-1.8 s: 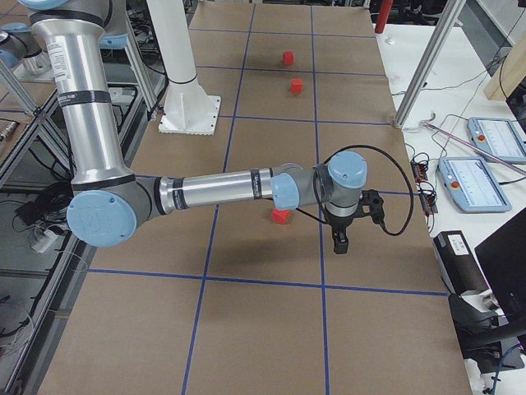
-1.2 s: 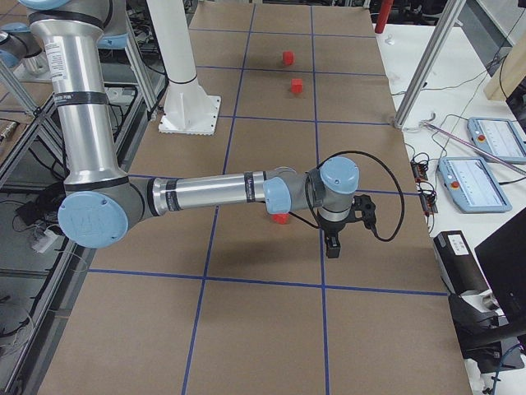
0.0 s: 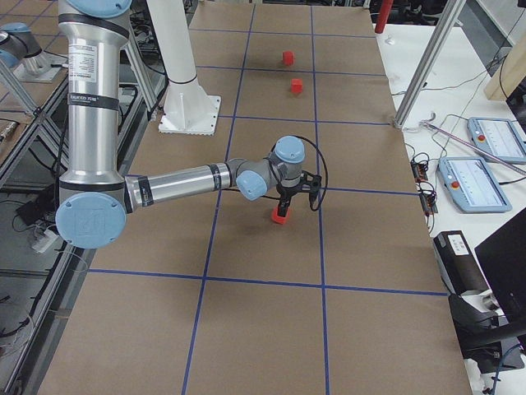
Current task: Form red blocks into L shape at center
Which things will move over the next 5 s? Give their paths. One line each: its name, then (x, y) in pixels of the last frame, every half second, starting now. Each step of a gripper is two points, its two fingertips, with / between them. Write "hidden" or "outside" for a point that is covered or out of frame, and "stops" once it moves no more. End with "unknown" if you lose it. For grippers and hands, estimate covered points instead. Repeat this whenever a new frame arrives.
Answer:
red cube: (281, 213) (281, 213) (281, 213) (281, 214) (285, 197) (291, 173) (287, 153) (280, 134) (273, 114) (269, 113) (268, 115)
robot's right gripper: (290, 193)/(284, 214) (280, 195)/(272, 214) (278, 197)/(271, 216) (281, 201)/(273, 218) (280, 207)/(274, 220) (287, 178)/(283, 189) (285, 124)/(282, 134) (275, 104)/(273, 113) (268, 106)/(267, 114) (266, 109)/(264, 117) (266, 111)/(264, 119)

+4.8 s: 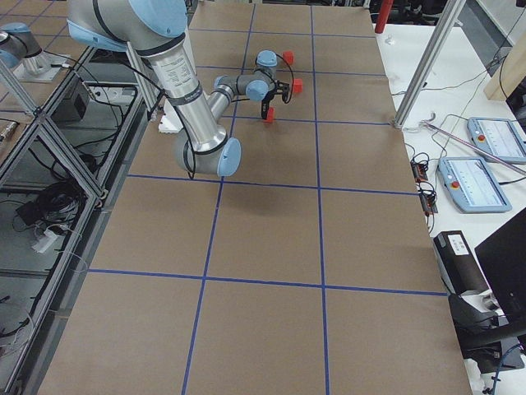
red cube: (296, 86) (296, 86) (296, 86) (296, 86) (296, 86) hidden hidden hidden hidden hidden (304, 102)
robot's left gripper: outside/(291, 2) outside/(291, 2) (292, 6)/(293, 9) (295, 30)/(298, 34) (292, 61)/(294, 68) (289, 76)/(289, 85) (292, 80)/(292, 91) (294, 83)/(293, 92) (297, 85)/(297, 91) (300, 92)/(304, 97) (300, 104)/(308, 109)
robot's right gripper: (265, 110)/(264, 118) (266, 111)/(265, 119) (267, 103)/(266, 116) (275, 106)/(272, 121) (287, 126)/(286, 142) (291, 135)/(290, 151) (291, 139)/(290, 155) (291, 139)/(290, 155) (291, 140)/(290, 155) (291, 142)/(290, 157) (291, 144)/(289, 159)

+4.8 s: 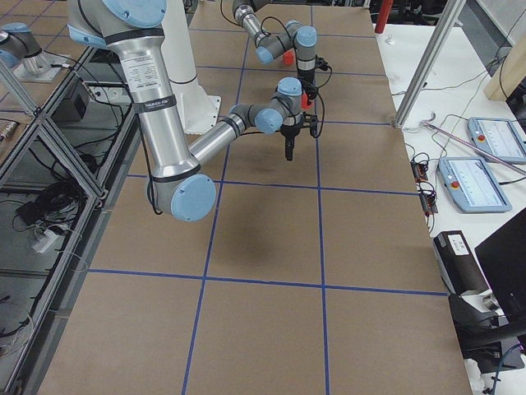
robot's left gripper: (300, 100)/(307, 105) (298, 108)/(306, 112) (296, 108)/(305, 112) (293, 106)/(299, 112) (286, 106)/(288, 113) (278, 110)/(279, 117) stops

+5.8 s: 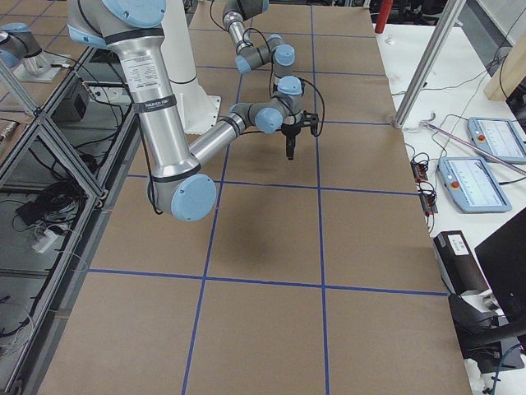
red cube: hidden hidden (288, 58) (288, 58) (288, 58) (288, 58) (288, 58) (288, 58) (286, 62) (284, 68) (282, 73)
robot's left gripper: (277, 112)/(277, 119) (279, 105)/(279, 117) (284, 78)/(285, 88) (287, 47)/(286, 56) (286, 39)/(288, 48) (290, 46)/(294, 53) (289, 51)/(293, 60) (286, 54)/(290, 62) (285, 56)/(288, 61) (285, 60)/(289, 65) (277, 75)/(285, 79)

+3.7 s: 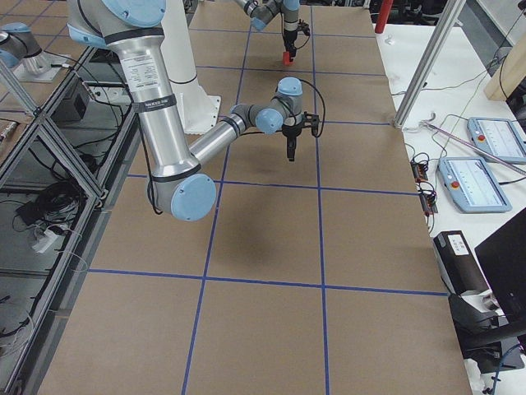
red cube: (288, 58) (285, 64) (283, 70) hidden hidden hidden hidden hidden hidden hidden hidden
robot's left gripper: (285, 56)/(289, 62) (284, 56)/(287, 61) (282, 65)/(289, 70) (275, 82)/(284, 85) (274, 95)/(284, 97) (275, 101)/(285, 103) (273, 105)/(283, 106) stops

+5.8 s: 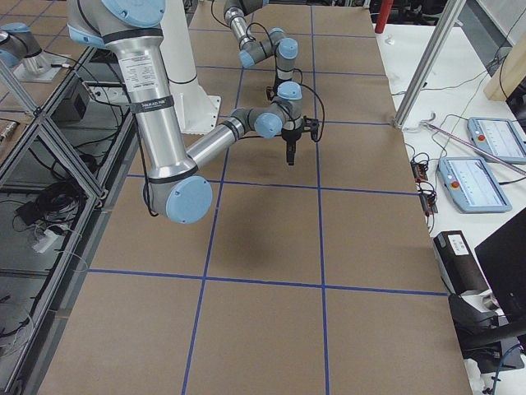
robot's left gripper: (272, 107)/(282, 108) (272, 107)/(282, 109) (272, 107)/(282, 109) (272, 107)/(282, 109) (272, 107)/(283, 109) (270, 105)/(287, 107) (263, 83)/(280, 86) (267, 57)/(280, 64) (294, 31)/(302, 38) (309, 6)/(313, 14) outside/(312, 3)
robot's right gripper: (293, 148)/(291, 164) (293, 148)/(291, 164) (293, 148)/(291, 164) (293, 148)/(291, 164) (293, 148)/(291, 164) (293, 149)/(291, 165) (294, 149)/(292, 165) (305, 152)/(303, 169) (312, 172)/(313, 192) (312, 195)/(314, 218) (312, 220)/(317, 246)

